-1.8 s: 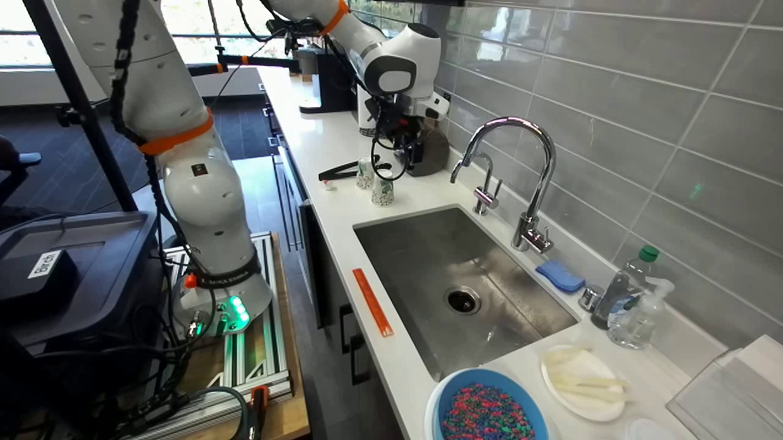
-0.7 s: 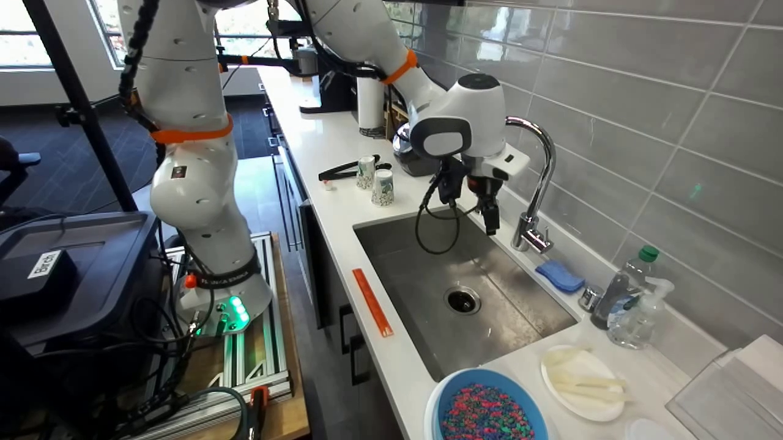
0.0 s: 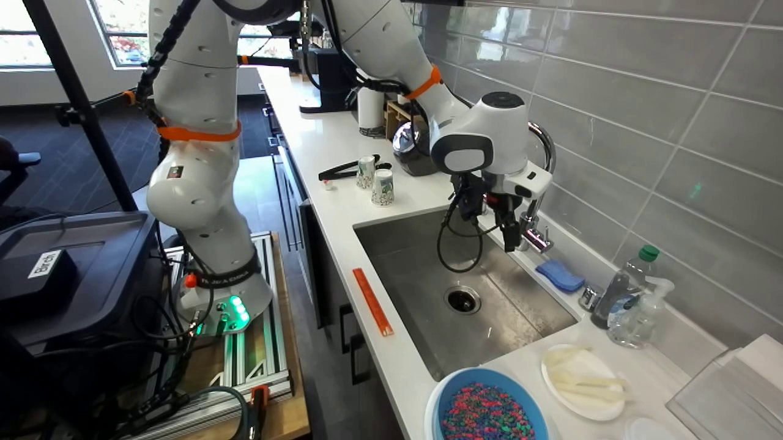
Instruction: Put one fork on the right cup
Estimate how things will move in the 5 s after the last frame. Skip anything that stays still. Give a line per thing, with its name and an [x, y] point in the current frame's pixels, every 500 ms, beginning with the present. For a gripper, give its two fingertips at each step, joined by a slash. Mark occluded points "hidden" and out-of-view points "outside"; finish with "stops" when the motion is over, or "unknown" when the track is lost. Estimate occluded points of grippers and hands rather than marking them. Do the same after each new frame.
gripper: [509, 250]/[499, 226] [529, 256]/[513, 231] [563, 289]/[537, 262] [573, 313]/[545, 284] [574, 315]/[545, 286] [578, 332]/[550, 301] [591, 350]/[561, 316] [596, 368]/[566, 334] [591, 367]/[574, 348] [592, 363]/[580, 350] [593, 363]/[581, 350]

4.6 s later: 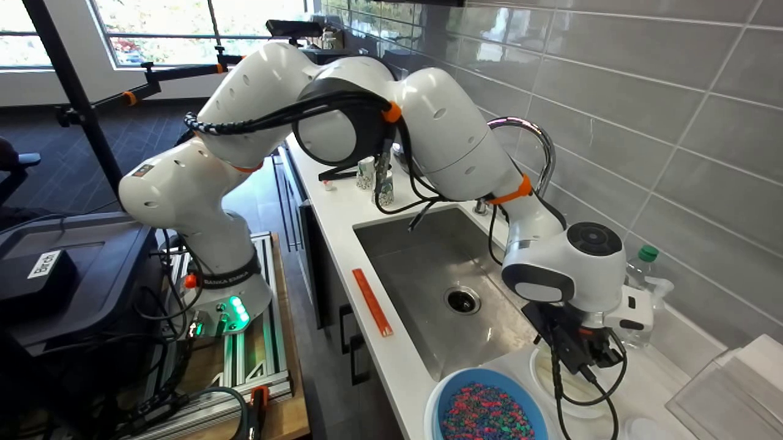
cream plastic fork: [558, 356] [558, 356] [558, 356] [558, 356] [558, 356] [558, 357] [560, 359] [561, 362] [559, 360] [551, 346] [538, 320]
gripper: [592, 363]/[580, 350] [592, 361]/[583, 351] [599, 369]/[583, 350] [603, 380]/[582, 353] [600, 379]/[582, 357] [599, 382]/[579, 355] [590, 381]/[571, 356] [581, 373]/[564, 350] [571, 368]/[561, 354] [568, 366]/[563, 358] [581, 360]/[575, 352]

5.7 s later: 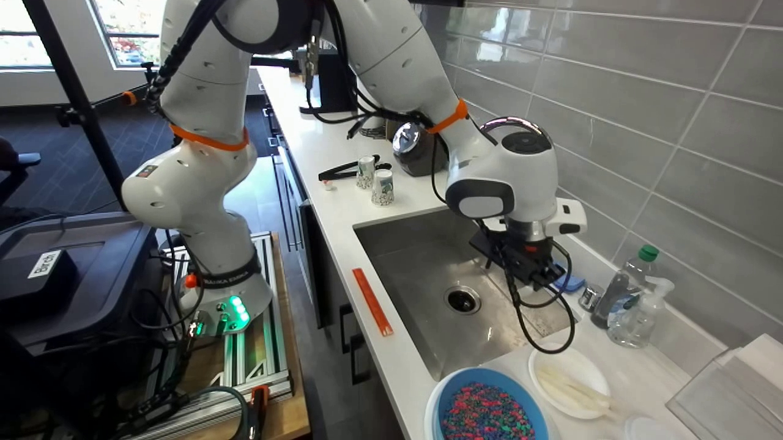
cream plastic fork: [517, 281] [478, 246] [460, 233] [450, 223] [440, 213] [422, 190] [409, 182] [401, 179] [393, 177] [388, 175] [386, 175]
gripper: [538, 290]/[531, 285] [485, 249]/[478, 246] [457, 234]/[451, 231] [457, 235]/[451, 232] [444, 217]/[437, 216] [424, 193]/[418, 193] [409, 185]/[404, 185] [403, 179]/[398, 180] [395, 177]/[390, 177] stops

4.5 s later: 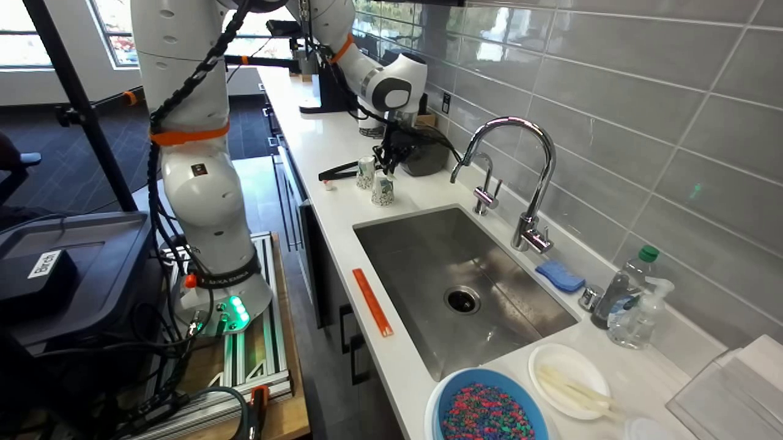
gripper: [391, 173]/[386, 174] [390, 174]/[385, 174] [390, 174]/[385, 175] [388, 175]/[384, 176] [388, 176]/[383, 176] [388, 176]/[384, 176] [391, 175]/[383, 175] [397, 172]/[377, 174] [399, 170]/[378, 173] [410, 171]/[387, 173] [417, 173]/[394, 175]

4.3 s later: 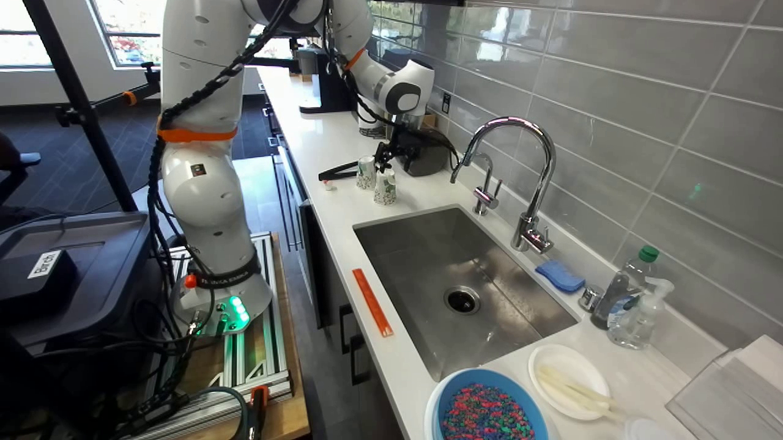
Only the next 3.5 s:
gripper: [405, 170]/[383, 172] [417, 173]/[393, 174] [417, 176]/[392, 176] [412, 176]/[385, 175] [405, 183]/[377, 178] [396, 190]/[370, 183] [393, 191]/[367, 183] [394, 183]/[365, 175]

